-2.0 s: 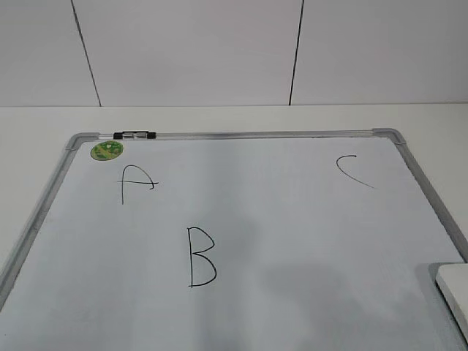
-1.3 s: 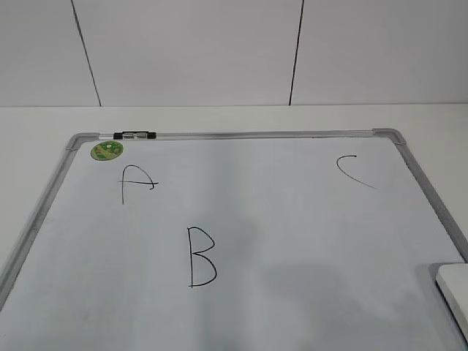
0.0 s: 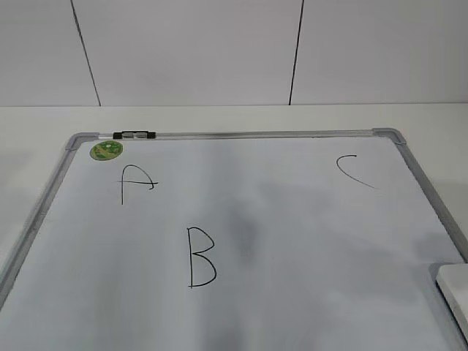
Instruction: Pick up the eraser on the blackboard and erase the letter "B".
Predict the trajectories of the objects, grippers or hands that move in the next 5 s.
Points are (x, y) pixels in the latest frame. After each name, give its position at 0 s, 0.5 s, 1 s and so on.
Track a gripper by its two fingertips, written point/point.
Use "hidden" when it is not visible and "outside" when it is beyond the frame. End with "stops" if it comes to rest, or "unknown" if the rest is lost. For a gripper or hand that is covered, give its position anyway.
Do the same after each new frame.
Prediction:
left gripper: outside outside outside (36, 207)/(17, 205) (37, 210)/(22, 209) (39, 214)/(28, 213) (39, 216)/(32, 216) stops
right gripper: outside outside outside outside outside outside outside outside (467, 312)/(467, 312) (460, 322)/(467, 322) (457, 327)/(467, 326)

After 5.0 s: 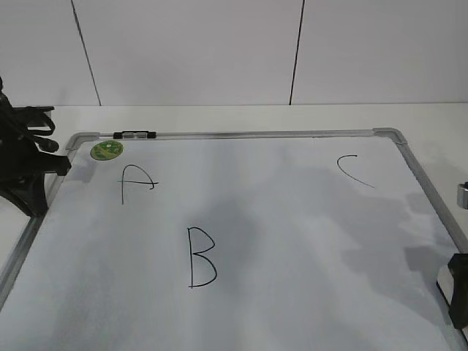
white eraser: (458, 296) (458, 293) (447, 266) (362, 234) (276, 222) (231, 248) (165, 299) (223, 245) (264, 205) (230, 233) (200, 276)
right gripper: (457, 328)/(467, 326) (454, 317)/(467, 315) (429, 273)/(467, 264) (334, 232)/(389, 216) (249, 226)/(298, 209) (203, 258)/(251, 234) (133, 316)/(187, 279) (195, 256)/(243, 230) (240, 212)/(283, 193) (203, 243)/(248, 216) (167, 290)/(217, 255)

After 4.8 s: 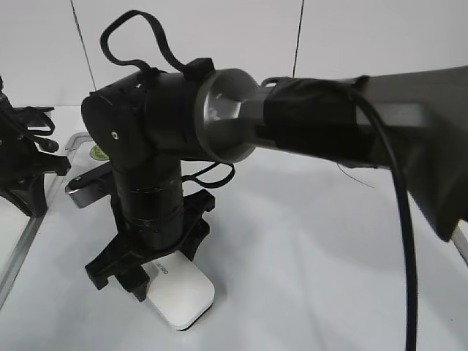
white eraser: (173, 284) (256, 259) (339, 233) (419, 210) (440, 205) (435, 207) (432, 209) (434, 212) (431, 215) stops
right gripper: (140, 301)/(189, 262) (223, 268)/(277, 240) (307, 236)/(364, 218) (388, 207)/(446, 197) (413, 201)/(467, 195) (409, 205)/(465, 201) (406, 208)/(461, 204) (408, 211)/(463, 207) (406, 216)/(461, 211) (404, 218)/(461, 216) (403, 159)/(455, 162)

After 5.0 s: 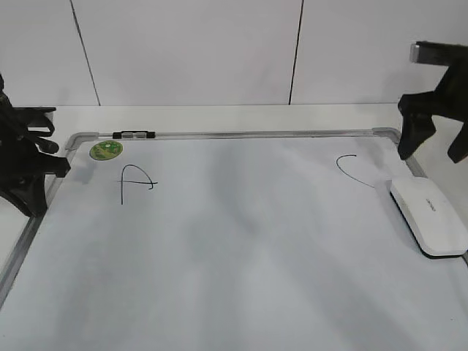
left gripper: (39, 216)/(31, 216) (33, 196)/(18, 193) (26, 176)/(5, 171) (9, 155)/(0, 149) outside outside outside outside outside outside outside
right gripper: (403, 159)/(455, 162) (402, 151)/(453, 155) (401, 142)/(451, 148) (411, 121)/(461, 128) (448, 131)/(467, 137) outside outside outside outside outside outside

